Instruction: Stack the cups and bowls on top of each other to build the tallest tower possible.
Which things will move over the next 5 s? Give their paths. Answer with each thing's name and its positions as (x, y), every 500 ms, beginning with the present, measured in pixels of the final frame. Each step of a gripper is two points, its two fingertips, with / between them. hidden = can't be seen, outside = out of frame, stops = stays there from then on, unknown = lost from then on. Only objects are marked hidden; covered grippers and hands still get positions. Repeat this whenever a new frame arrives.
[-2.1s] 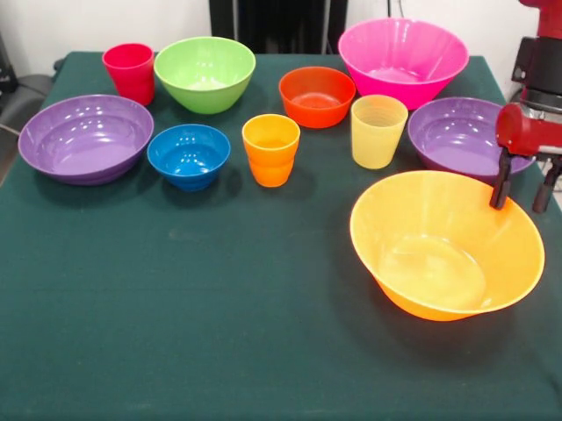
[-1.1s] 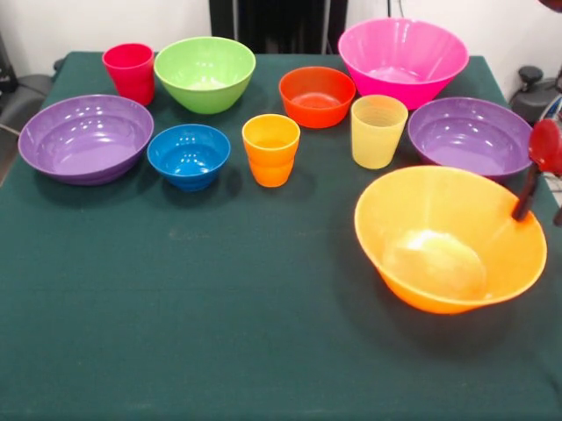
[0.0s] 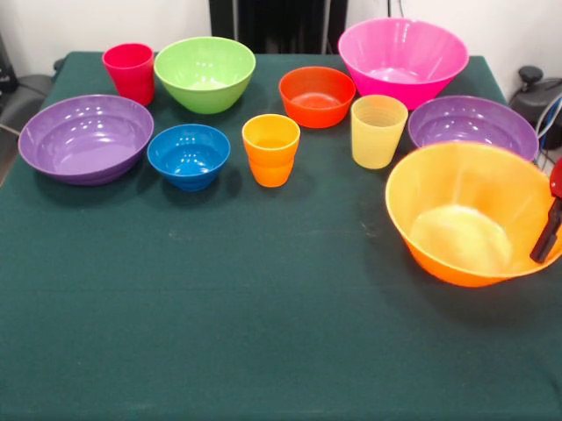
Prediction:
large yellow-orange bowl: (475, 214) (474, 218) (474, 218) (473, 218) (472, 218) (469, 224) (464, 232) (466, 233) (467, 233) (462, 232) (455, 230)
gripper: outside/(548, 263) outside/(547, 256) outside/(549, 244) outside/(547, 230) outside/(542, 229) (554, 234)/(554, 234) (555, 235)/(555, 235) (555, 236)/(555, 236) (560, 240)/(560, 240) (560, 239)/(560, 239) (552, 229)/(552, 229)

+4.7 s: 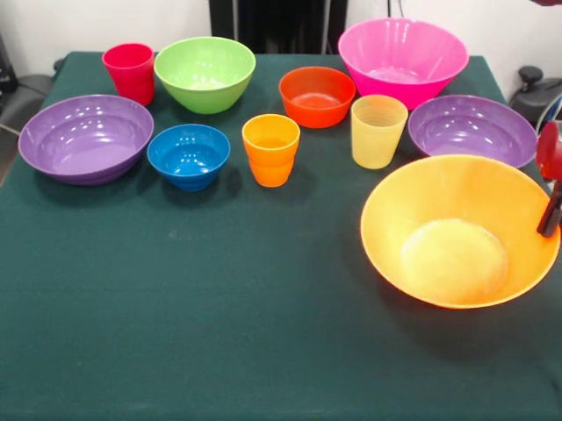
large yellow-orange bowl: (460, 232) (452, 229) (450, 225) (475, 195) hidden hidden hidden hidden hidden hidden (560, 162)
gripper: (557, 234)/(557, 234) (550, 227)/(550, 227) (548, 220)/(548, 220) outside outside outside outside outside outside outside outside

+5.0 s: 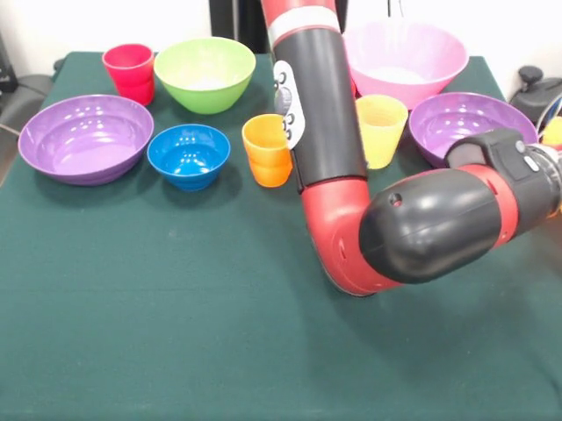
large yellow-orange bowl: (560, 162) (559, 174) (559, 180) (560, 189) (560, 197) hidden (560, 215) hidden (559, 226) stops
gripper: outside (560, 163)/(560, 163) (560, 182)/(560, 182) outside outside outside outside outside (557, 228)/(557, 228) (549, 214)/(549, 214) (546, 214)/(546, 214)

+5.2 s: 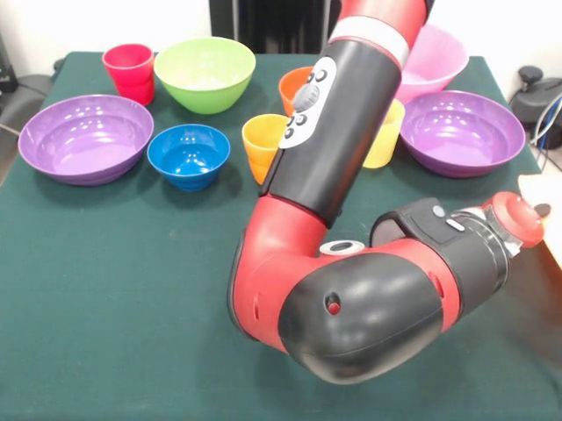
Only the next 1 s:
large yellow-orange bowl: (557, 226) (557, 231) (558, 246)
gripper: (546, 214)/(546, 214) (545, 218)/(545, 218) (551, 247)/(551, 247)

